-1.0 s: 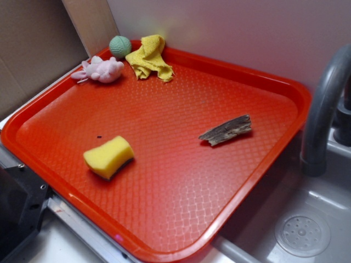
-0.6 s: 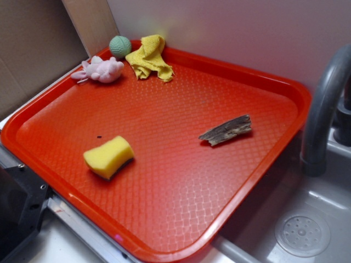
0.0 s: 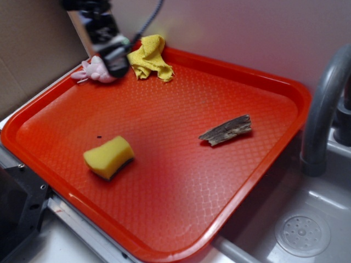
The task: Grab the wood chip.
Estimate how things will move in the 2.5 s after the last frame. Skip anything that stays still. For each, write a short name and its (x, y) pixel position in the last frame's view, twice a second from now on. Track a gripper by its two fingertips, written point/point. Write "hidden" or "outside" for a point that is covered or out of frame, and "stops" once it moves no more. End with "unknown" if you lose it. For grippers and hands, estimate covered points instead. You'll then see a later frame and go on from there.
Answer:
wood chip: (227, 130) (227, 130) (227, 130) (225, 127) (178, 140) (58, 43)
gripper: (120, 75)/(103, 48) (190, 117)/(170, 79) (228, 163)/(211, 124) (240, 147)/(229, 127) (193, 159)/(186, 142) (78, 53)/(66, 43)

